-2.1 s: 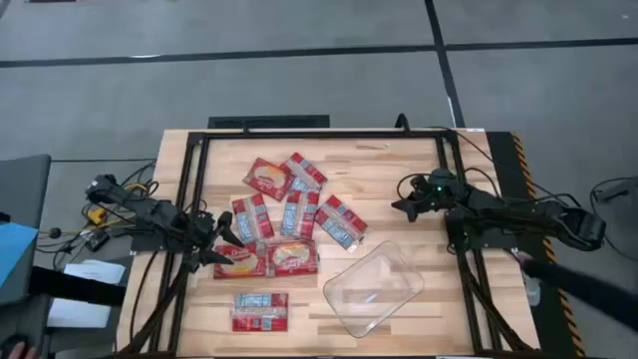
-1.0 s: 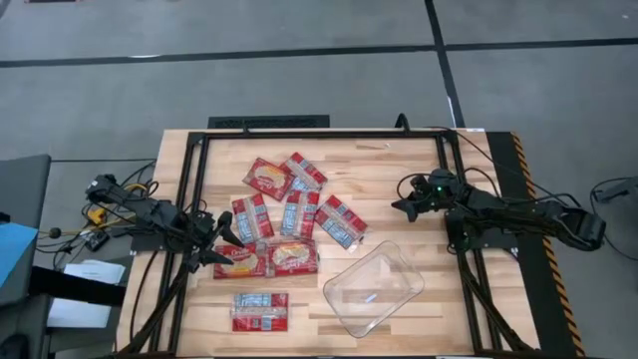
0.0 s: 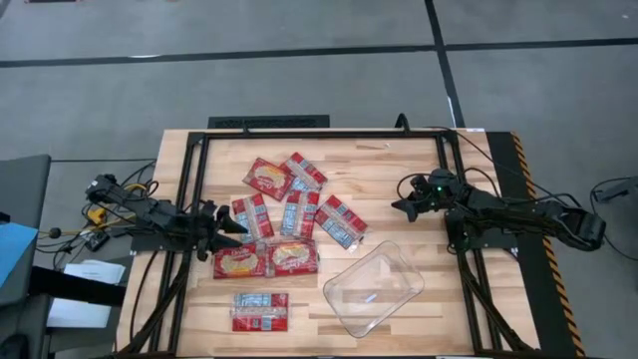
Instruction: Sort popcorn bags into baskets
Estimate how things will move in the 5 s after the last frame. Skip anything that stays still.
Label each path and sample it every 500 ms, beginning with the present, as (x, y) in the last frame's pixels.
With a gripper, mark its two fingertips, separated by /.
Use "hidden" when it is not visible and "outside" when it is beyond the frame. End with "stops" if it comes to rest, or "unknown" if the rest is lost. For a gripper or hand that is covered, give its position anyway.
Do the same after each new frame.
robot's left gripper: (247, 232)/(241, 244) (234, 185)/(228, 189) (214, 160)/(207, 167) (214, 148)/(211, 157) (202, 129)/(206, 135) (206, 136)/(210, 140) (176, 100)/(172, 110) (193, 116)/(192, 126) (215, 150)/(229, 165) (214, 179)/(234, 187) (224, 204)/(242, 205)
robot's right gripper: (391, 205)/(391, 204) (391, 205)/(391, 204) (391, 204)/(392, 203) (391, 204)/(392, 203) (391, 204)/(392, 203) (391, 204)/(392, 203) (387, 202)/(388, 202) (408, 169)/(406, 167) (375, 181)/(373, 167) (359, 182)/(365, 171) (353, 188)/(359, 177)

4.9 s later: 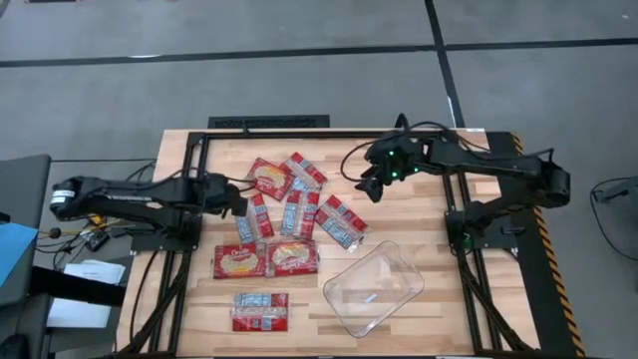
red popcorn bag: (252, 218) (259, 221) (265, 223) (269, 226) (270, 226) (270, 226) (270, 226) (267, 224) (267, 221) (277, 213) (295, 216)
robot's left gripper: (223, 201)/(242, 204) (236, 214)/(252, 211) (248, 214)/(258, 212) (258, 215)/(264, 214) (257, 217)/(270, 216) (258, 218)/(270, 217) (258, 219)/(270, 218) (264, 220)/(272, 220) (270, 219)/(271, 219) (281, 207)/(281, 207) (293, 202)/(293, 202)
robot's right gripper: (354, 187)/(360, 177) (350, 187)/(357, 176) (329, 197)/(335, 186) (298, 219)/(302, 206) (290, 228)/(290, 228) (287, 229)/(287, 229) (286, 235)/(286, 234) (283, 229)/(283, 229) (287, 219)/(287, 219) (315, 177)/(315, 175) (344, 162)/(345, 160)

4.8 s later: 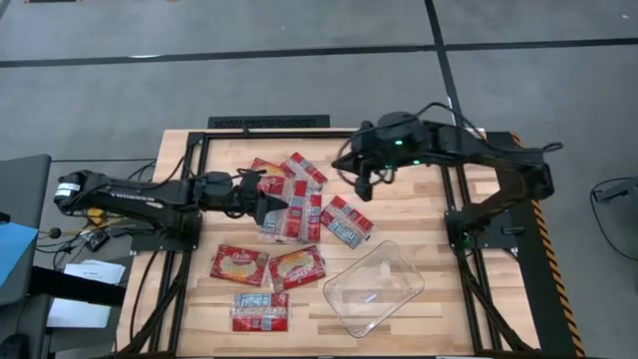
red popcorn bag: (284, 208) (310, 227) (340, 249) (366, 267) (373, 276) (372, 283) (378, 292) stops
robot's left gripper: (288, 204)/(288, 204) (309, 217)/(309, 217) (339, 256)/(339, 256) (367, 268)/(368, 269) (370, 277)/(371, 278) (370, 279)/(370, 281) (372, 268)/(375, 284) (358, 246)/(361, 264) (305, 217)/(305, 239) (271, 224)/(272, 240) (267, 227)/(271, 241)
robot's right gripper: (332, 166)/(332, 166) (364, 162)/(364, 162) (373, 185)/(373, 184) (383, 210)/(382, 208) (388, 222)/(388, 221) (389, 222)/(388, 219) (388, 219)/(387, 217) (388, 218)/(387, 217) (378, 217)/(378, 215) (351, 212)/(352, 205) (322, 194)/(328, 180)

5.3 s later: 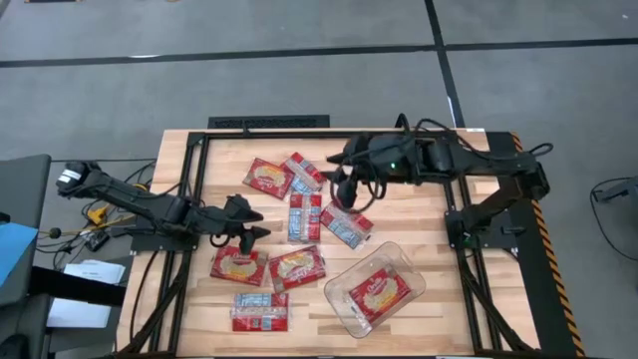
robot's left gripper: (265, 219)/(271, 232) (269, 213)/(275, 224) (260, 210)/(269, 218) (263, 211)/(272, 219) (262, 214)/(271, 221) (266, 213)/(276, 222) (269, 206)/(280, 217) (266, 195)/(278, 205) (266, 188)/(278, 199) (270, 193)/(282, 203) (270, 196)/(279, 203)
robot's right gripper: (320, 174)/(327, 160) (311, 174)/(317, 161) (300, 189)/(306, 176) (300, 179)/(307, 167) (300, 179)/(307, 167) (300, 179)/(306, 167) (299, 178)/(305, 166) (297, 175)/(304, 162) (300, 168)/(306, 156) stops

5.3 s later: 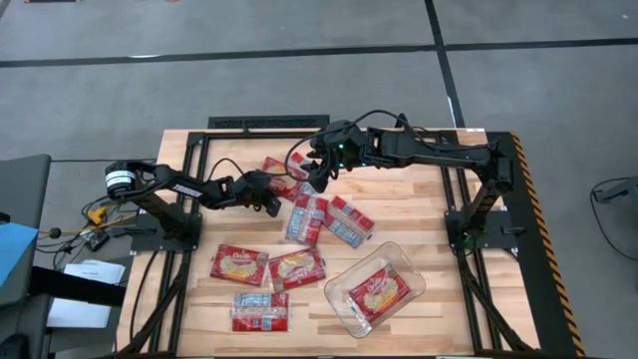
red popcorn bag: (281, 179) (282, 183) (281, 186) (281, 186) (281, 186) (281, 186) (281, 186) (281, 186) (281, 187) (281, 187) (287, 196)
robot's left gripper: (273, 200)/(275, 201) (275, 203)/(275, 203) (277, 201)/(277, 201) (279, 194)/(279, 194) (281, 201)/(281, 201) (282, 209)/(282, 209) (258, 182)/(267, 187) (256, 179)/(265, 181) (259, 186)/(269, 188) (253, 172)/(264, 176) (270, 189)/(278, 191)
robot's right gripper: (300, 167)/(307, 156) (300, 171)/(305, 162) (303, 168)/(306, 161) (309, 161)/(310, 155) (320, 164)/(322, 158) (330, 175)/(333, 168) (306, 197)/(312, 187) (296, 187)/(303, 178) (296, 196)/(303, 188) stops

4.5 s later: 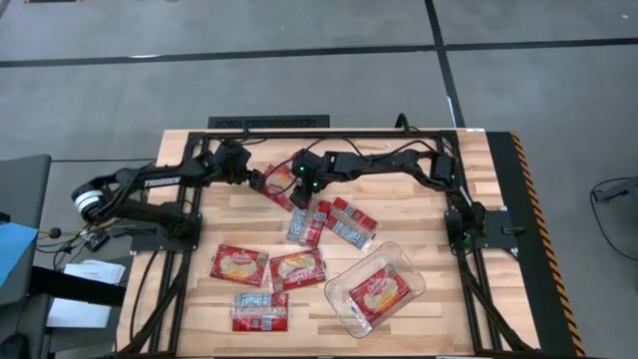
red popcorn bag: (281, 187) (287, 196) (292, 203) (300, 208) (273, 189) (281, 210) (314, 235) (373, 285) (378, 280) (381, 278) (378, 284)
robot's left gripper: (253, 172)/(264, 176) (270, 189)/(278, 191) (277, 200)/(277, 200) (280, 192)/(280, 192) (275, 188)/(275, 188) (276, 206)/(276, 206) (307, 229)/(307, 229) (367, 276)/(367, 277) (397, 271)/(397, 271) (390, 280)/(391, 280) (388, 321)/(391, 325)
robot's right gripper: (294, 195)/(300, 187) (293, 195)/(299, 188) (292, 194)/(297, 187) (306, 173)/(309, 167) (340, 183)/(342, 178) (353, 214)/(355, 208) (373, 235)/(374, 229) (409, 262)/(407, 255) (425, 271)/(423, 264) (430, 275)/(429, 267) (430, 275)/(428, 267)

